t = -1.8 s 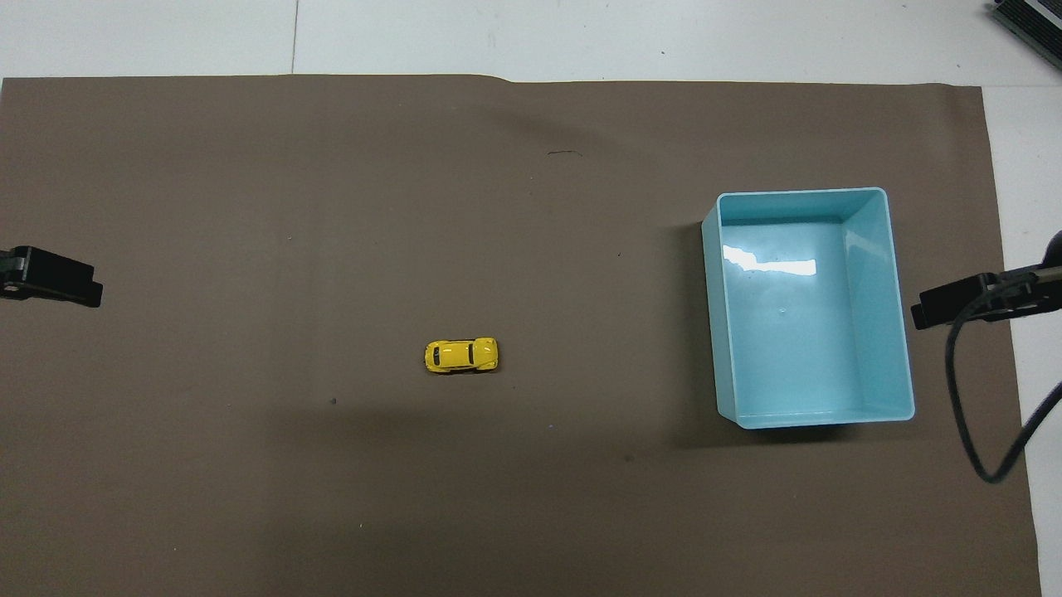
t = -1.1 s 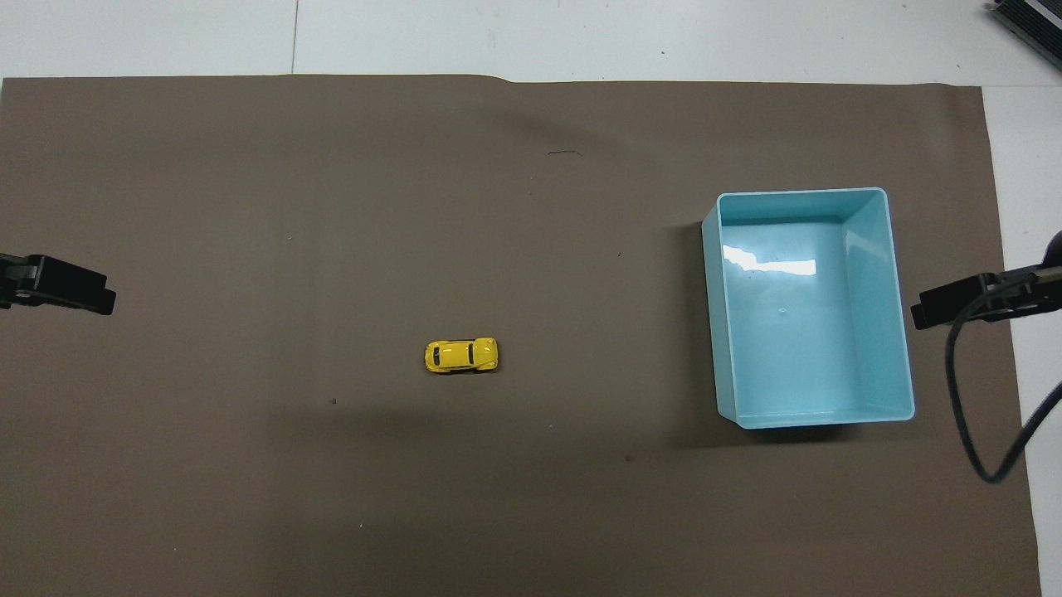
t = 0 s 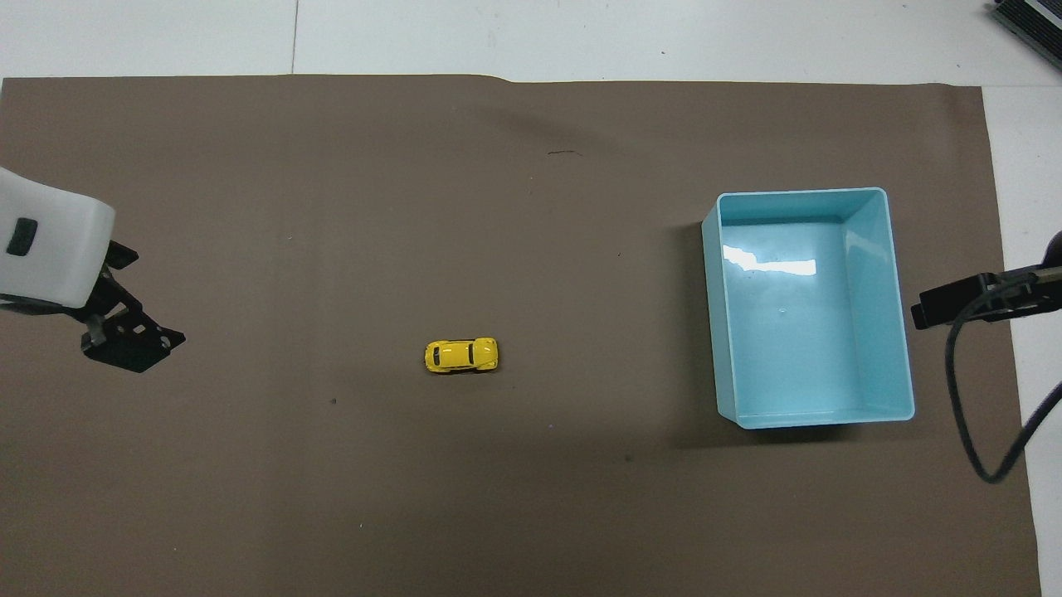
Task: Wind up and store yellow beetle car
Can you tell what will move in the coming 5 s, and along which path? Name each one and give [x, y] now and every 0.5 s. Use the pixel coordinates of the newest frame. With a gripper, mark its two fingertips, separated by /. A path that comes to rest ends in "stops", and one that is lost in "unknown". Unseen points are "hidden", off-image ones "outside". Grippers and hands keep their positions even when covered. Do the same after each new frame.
robot's left gripper: [167, 338]/[120, 262] [246, 311]/[222, 234] [332, 313]/[316, 247] [386, 323]/[375, 261] [450, 365]/[441, 306] [455, 381]/[447, 324] [463, 385]/[454, 331] [463, 382]/[455, 332] [463, 377]/[456, 335] [461, 369]/[457, 342] [452, 364]/[450, 336]

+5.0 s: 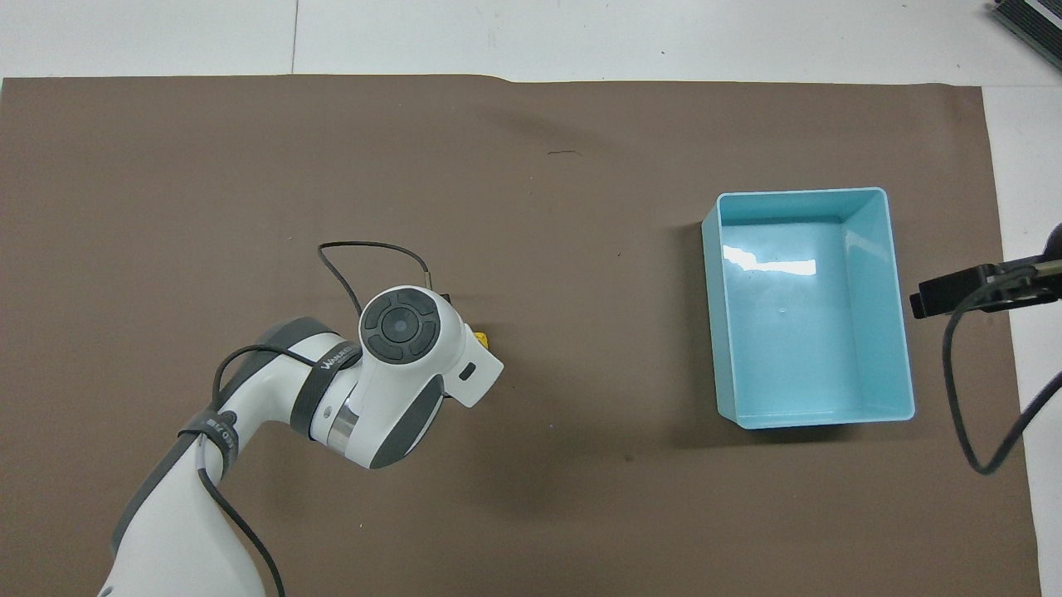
yellow toy beetle car: [451, 348] [428, 345] [397, 343] [375, 342] [350, 341] [328, 339] [336, 351] [433, 372] [591, 396] [672, 412] [684, 415]
robot's left gripper: [452, 363]/[449, 336] [428, 357]/[427, 330] [395, 356]/[395, 328] [372, 354]/[372, 327] [347, 353]/[347, 326] [314, 350]/[316, 323] [316, 358]/[320, 322] [309, 342]/[315, 276] [272, 303]/[236, 246] [224, 263]/[155, 237] [150, 254]/[67, 247]
robot's right gripper: [1014, 295]/[921, 306] [1014, 295]/[921, 306] [1014, 295]/[921, 306] [1014, 295]/[921, 306] [1014, 296]/[921, 306] [1014, 296]/[920, 306] [1014, 296]/[920, 306] [1014, 296]/[920, 307] [1013, 297]/[919, 308] [1002, 302]/[910, 317] [900, 308]/[830, 359]

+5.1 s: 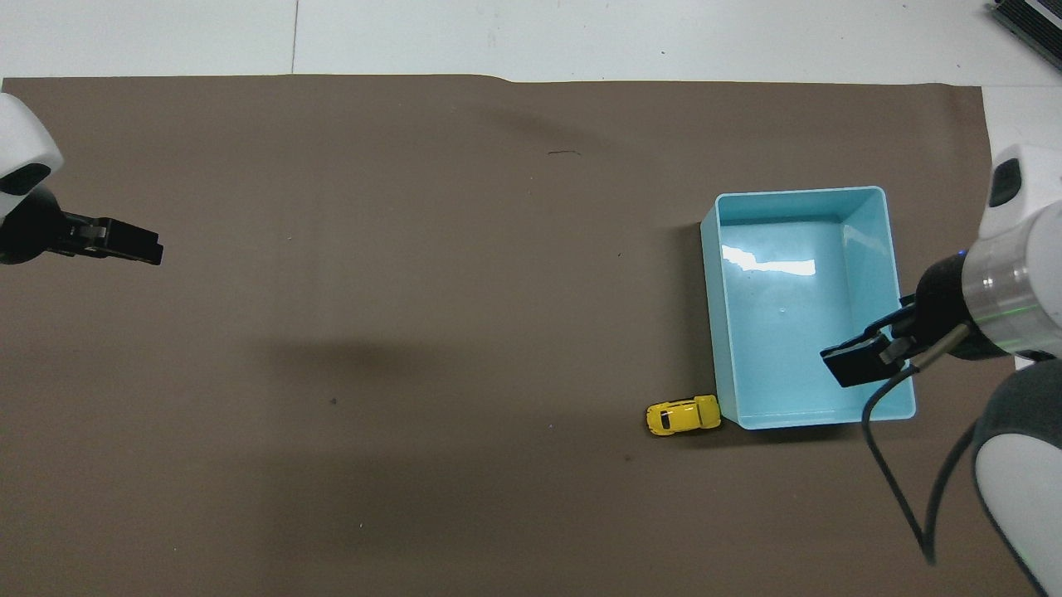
robot's left gripper: [143, 258]/[58, 252] [113, 276]/[22, 271] stops
robot's right gripper: [883, 305]/[820, 364] [819, 314]/[806, 402] [780, 332]/[783, 422] [783, 331]/[786, 422] [817, 342]/[819, 432] [775, 352]/[779, 439] [724, 380]/[728, 462] [707, 392]/[712, 467] [702, 387]/[714, 457] [688, 378]/[700, 442] [676, 390]/[690, 451]

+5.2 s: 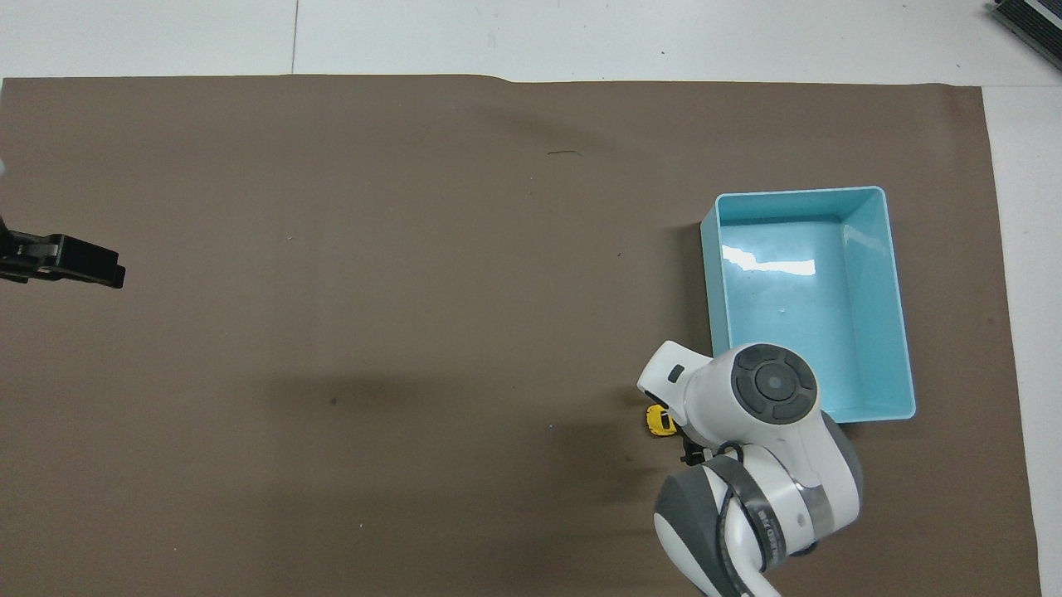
yellow toy beetle car: [684, 415] [684, 415] [685, 422] [684, 424] [683, 402] [708, 356] [775, 318] [809, 306] [799, 309] [788, 315] [784, 320]
robot's right gripper: [674, 392]/[688, 453] [673, 397]/[687, 456] [674, 406]/[685, 451] [672, 400]/[679, 431] [650, 375]/[655, 407] [696, 338]/[700, 371] [766, 302]/[769, 335] [803, 288]/[805, 321] [791, 296]/[793, 326] [780, 300]/[783, 330] [776, 305]/[779, 335]

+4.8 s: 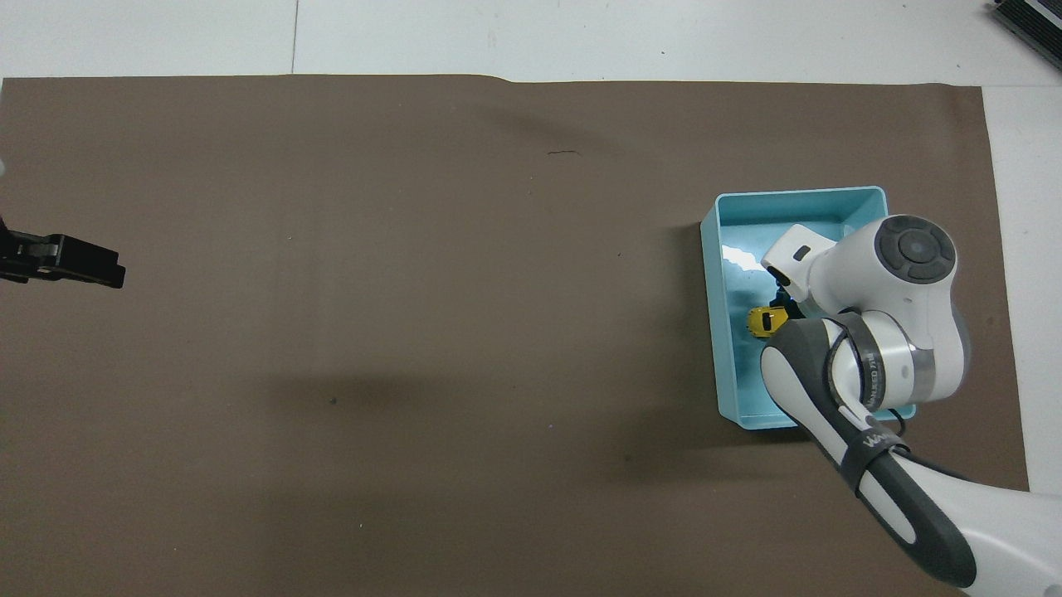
robot's right gripper: [776, 305]/[780, 334] [775, 302]/[778, 338] [777, 275]/[783, 333] [789, 241]/[793, 303] [791, 223]/[793, 285] [825, 201]/[818, 267] [839, 199]/[816, 265] [892, 228]/[843, 289] [903, 251]/[827, 276] [918, 279]/[835, 268] [927, 282]/[844, 264]

